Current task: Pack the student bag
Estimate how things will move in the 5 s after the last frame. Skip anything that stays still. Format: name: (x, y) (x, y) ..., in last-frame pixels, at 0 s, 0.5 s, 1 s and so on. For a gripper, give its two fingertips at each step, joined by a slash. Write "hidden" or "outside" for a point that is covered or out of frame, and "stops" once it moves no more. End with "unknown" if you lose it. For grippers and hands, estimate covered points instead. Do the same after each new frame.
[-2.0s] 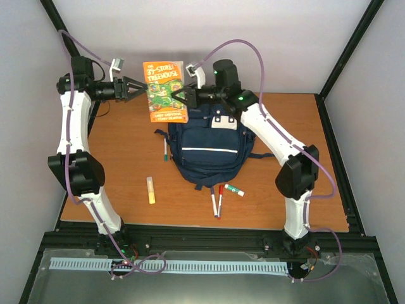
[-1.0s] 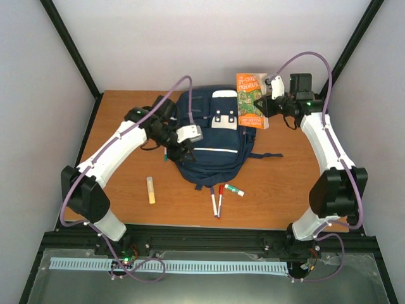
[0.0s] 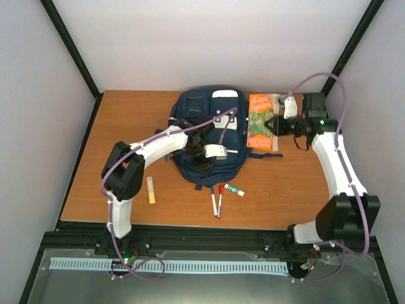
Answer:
orange paperback book: (263, 122) (268, 133) (265, 141) (262, 150) (258, 159) (242, 171) (229, 161) (223, 154) (222, 154) (221, 154) (219, 152)
robot's left gripper: (209, 164)/(210, 172) (215, 169)/(216, 174) (215, 168)/(215, 172) (217, 160)/(217, 161) (222, 138)/(222, 139) (224, 133)/(224, 134) (222, 131)/(222, 132) (221, 130)/(221, 131) (218, 131)/(218, 131) stops
robot's right gripper: (266, 123)/(270, 123) (272, 134)/(275, 134) (272, 137)/(275, 137) (269, 146)/(272, 147) (264, 160)/(266, 162) (247, 170)/(248, 172) (231, 157)/(232, 159) (227, 148)/(231, 153) (234, 151)/(244, 154) (237, 174)/(245, 164) (232, 172)/(239, 160)

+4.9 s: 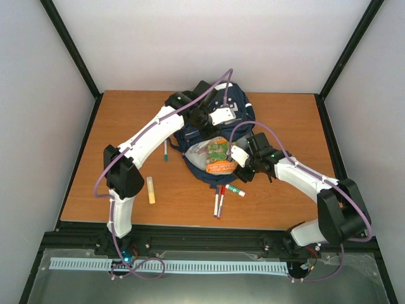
orange paperback book: (220, 153) (216, 146) (213, 141) (213, 141) hidden hidden hidden hidden hidden hidden hidden
robot's left gripper: (218, 133)/(218, 133) (218, 133)/(218, 133) (217, 132)/(217, 132) (216, 133)/(216, 133) (216, 133)/(216, 134) (216, 134)/(216, 134) (212, 128)/(216, 137) (190, 115)/(205, 135) (153, 140)/(174, 147) (166, 167)/(179, 171) (173, 153)/(179, 156)
robot's right gripper: (232, 174)/(239, 162) (231, 160)/(239, 147) (231, 161)/(238, 148) (229, 162)/(229, 161) (219, 158)/(219, 157) (213, 143)/(213, 142) (219, 163)/(220, 156) (229, 168)/(232, 156) (225, 137)/(237, 125) (222, 130)/(234, 119) (219, 143)/(227, 133)

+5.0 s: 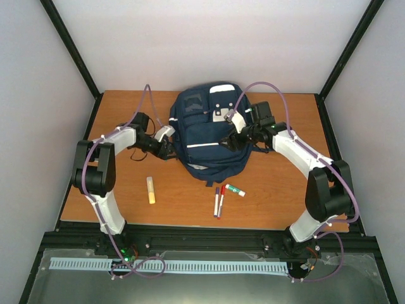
robot's left gripper: (173, 153)/(179, 156) (172, 154)/(177, 159) (175, 155)/(177, 160) (181, 160)/(182, 162) (177, 161)/(178, 161) (178, 169)/(178, 169) (184, 177)/(184, 177) (194, 183)/(194, 183) (201, 180)/(202, 181) (184, 156)/(194, 169) (169, 139)/(187, 149)
robot's right gripper: (219, 143)/(227, 133) (219, 148)/(227, 139) (220, 154)/(228, 144) (221, 155)/(228, 145) (221, 154)/(228, 145) (213, 154)/(219, 149) (211, 154)/(217, 149) (211, 154)/(217, 149) (211, 152)/(217, 147) (213, 147)/(220, 138) (215, 161)/(222, 151)

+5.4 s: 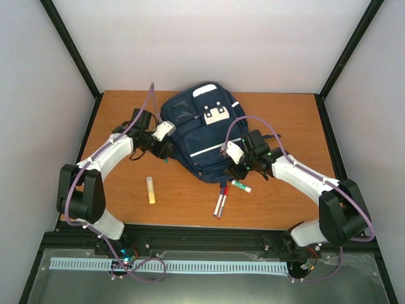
navy blue backpack: (206, 131) (206, 131) (206, 131) (206, 131) (207, 129) (210, 126) (212, 122) (213, 124) (213, 126) stops
green and white glue stick: (241, 186) (241, 186) (241, 186) (241, 186) (242, 185) (254, 178) hidden hidden hidden (318, 142) (322, 151)
robot's left gripper: (166, 145)/(175, 152) (184, 162)/(184, 173) (194, 170)/(192, 179) (194, 169)/(193, 176) (198, 169)/(198, 169) (215, 165)/(215, 165) (226, 158)/(226, 158) (225, 159)/(225, 159) (222, 162)/(222, 162) (218, 166)/(218, 166) (218, 166)/(218, 166)
robot's right gripper: (224, 172)/(231, 161) (231, 167)/(238, 158) (232, 167)/(240, 157) (235, 168)/(243, 160) (233, 167)/(240, 158) (232, 164)/(239, 158) (235, 162)/(241, 157) (280, 147)/(295, 144) (297, 141)/(313, 140) (302, 140)/(316, 139) (304, 146)/(317, 146)

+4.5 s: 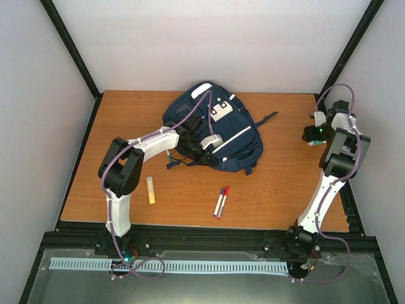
green and white glue stick: (318, 142) (322, 151) (323, 152) (321, 148) (318, 143) (316, 139) (317, 140) (312, 146) (309, 149) (302, 148) (273, 168)
robot's right gripper: (302, 140)/(316, 139) (304, 146)/(318, 146) (324, 157)/(341, 164) (323, 149)/(338, 157) (316, 130)/(332, 135) (310, 131)/(325, 135) (311, 136)/(323, 138) (306, 144)/(321, 148) (303, 149)/(314, 152) (298, 151)/(301, 152) (281, 162)/(284, 162)

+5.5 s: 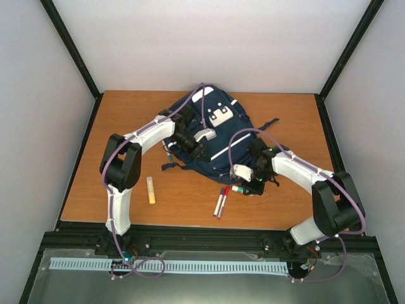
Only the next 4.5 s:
green and white glue stick: (242, 190) (234, 199) (236, 202) (237, 206) (238, 209) (237, 204) (236, 199) stops
robot's left gripper: (208, 160)/(209, 161) (202, 164)/(205, 166) (200, 166)/(203, 170) (206, 167)/(206, 173) (212, 173)/(212, 180) (215, 174)/(214, 181) (215, 177)/(215, 177) (229, 163)/(229, 163) (232, 161)/(232, 161) (232, 160)/(232, 160)
robot's right gripper: (245, 193)/(246, 190) (237, 200)/(237, 197) (239, 196)/(240, 186) (240, 180)/(244, 173) (242, 187)/(245, 179) (243, 195)/(245, 185) (239, 184)/(243, 175) (237, 165)/(241, 159) (234, 162)/(240, 155) (236, 159)/(240, 154)

